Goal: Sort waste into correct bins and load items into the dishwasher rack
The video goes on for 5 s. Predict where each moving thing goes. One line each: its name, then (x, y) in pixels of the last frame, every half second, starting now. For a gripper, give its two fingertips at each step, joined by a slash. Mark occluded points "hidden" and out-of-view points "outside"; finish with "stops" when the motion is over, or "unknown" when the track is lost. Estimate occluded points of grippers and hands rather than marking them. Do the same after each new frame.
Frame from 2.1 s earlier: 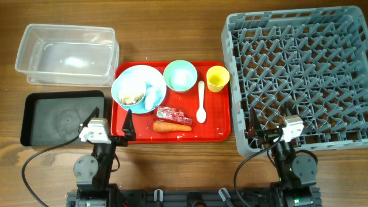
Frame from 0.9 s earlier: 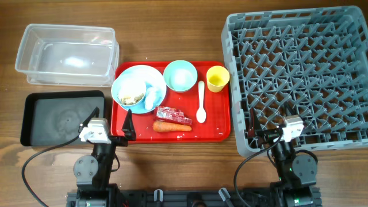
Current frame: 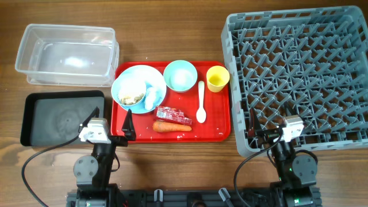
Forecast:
crumpled white napkin: (151, 98) (151, 98) hidden hidden hidden hidden hidden (99, 70) (97, 68) stops
robot's left gripper: (99, 108)/(129, 110) (95, 101)/(125, 98) (124, 99)/(149, 94) (139, 103)/(162, 101) (147, 101)/(158, 99) (152, 97)/(152, 97) (89, 61)/(89, 61) (106, 75)/(125, 65) (170, 120)/(192, 105) (177, 114)/(177, 114) (169, 116)/(184, 106)
robot's right gripper: (252, 108)/(284, 103) (257, 100)/(290, 95) (247, 88)/(278, 84) (246, 88)/(276, 85) (246, 88)/(276, 85) (246, 89)/(276, 86) (246, 89)/(276, 86) (246, 91)/(275, 88) stops

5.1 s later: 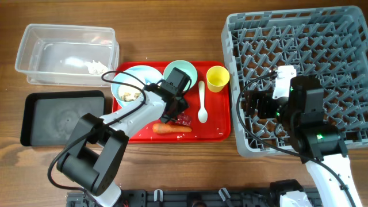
robot's left gripper: (169, 115)/(182, 106) (172, 112)/(178, 108) (165, 116)/(176, 111) (163, 117)/(177, 111) (165, 116)/(173, 113) (157, 117)/(169, 112) (163, 114)/(169, 112) (164, 112)/(171, 109) (168, 112)/(181, 107) (170, 110)/(170, 110) (78, 44)/(80, 42)

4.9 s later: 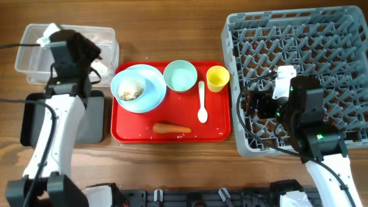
orange carrot: (171, 128) (171, 128) (171, 128) (170, 127) hidden hidden (59, 113) (55, 115) stops
robot's left gripper: (89, 44)/(89, 44) (108, 72)/(118, 65) (166, 116)/(182, 128) (169, 125)/(174, 130) (165, 113)/(168, 116) (71, 99)/(74, 96) (53, 111)/(56, 107) (52, 117)/(58, 106) (151, 77)/(166, 78) (144, 85)/(158, 86) (148, 90)/(149, 90)

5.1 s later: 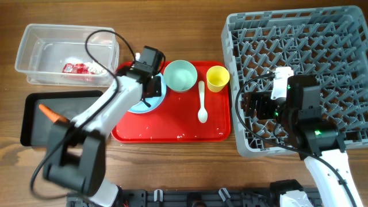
light blue bowl: (130, 86) (106, 94) (86, 100) (81, 102) (79, 102) (85, 98) (133, 90) (146, 89) stops
yellow cup: (217, 78) (217, 78) (217, 78) (217, 78) (217, 78) (217, 78) (217, 78) (217, 78) (217, 78) (197, 62) (196, 58)
robot's left gripper: (147, 89)/(147, 89) (96, 94)/(96, 94) (82, 89)/(82, 89) (73, 91)/(73, 91) (71, 91)/(71, 91) (72, 91)/(72, 91) (157, 80)/(157, 80) (157, 90)/(170, 91) (201, 66)/(215, 71) (194, 64)/(194, 64) (187, 59)/(187, 59)
robot's right gripper: (245, 95)/(274, 92) (245, 95)/(274, 93) (245, 95)/(274, 93) (245, 96)/(274, 94) (245, 96)/(274, 94) (245, 97)/(274, 94) (245, 96)/(274, 94) (245, 93)/(274, 91) (279, 90)/(308, 101) (279, 87)/(308, 98) (222, 92)/(224, 72)

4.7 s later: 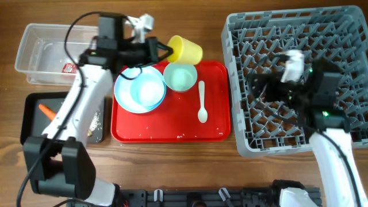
yellow cup: (184, 51) (205, 63) (211, 65) (215, 67) (251, 69) (291, 72) (328, 93) (340, 107) stops
mint green bowl: (181, 76) (181, 76) (181, 76) (181, 76) (181, 76) (181, 76) (181, 76) (181, 76) (181, 76) (181, 76) (239, 38)
robot's left gripper: (174, 51)/(174, 51) (195, 63)/(195, 63) (196, 64)/(196, 64) (205, 70)/(205, 70) (204, 69)/(204, 69) (124, 70)/(124, 70) (100, 75)/(100, 74) (97, 76)/(102, 73) (92, 83)/(108, 73) stops
robot's right gripper: (244, 77)/(267, 73) (216, 91)/(218, 69) (212, 77)/(222, 58) (213, 87)/(216, 62) (213, 78)/(217, 63) (254, 72)/(271, 71) (341, 92)/(358, 107) (327, 89)/(346, 109) (193, 61)/(218, 54) (194, 74)/(198, 74) (243, 37)/(244, 37)

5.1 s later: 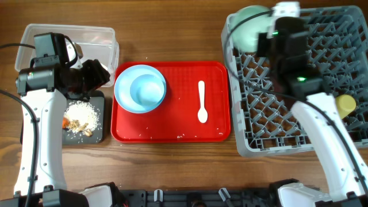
mint green bowl: (254, 28) hidden hidden hidden (354, 59) (334, 61) (324, 62) stops
white plastic spoon: (202, 102) (202, 102) (202, 102) (202, 102) (202, 102) (202, 102) (202, 102) (203, 102) (205, 102) (215, 98) (251, 92)
robot's right gripper: (280, 24)/(281, 24) outside outside (367, 55)/(367, 55) outside (330, 52)/(337, 50) (268, 44)/(289, 39) (196, 99)/(210, 97) (203, 104)/(208, 103) (211, 84)/(214, 83) (249, 93)/(252, 93)

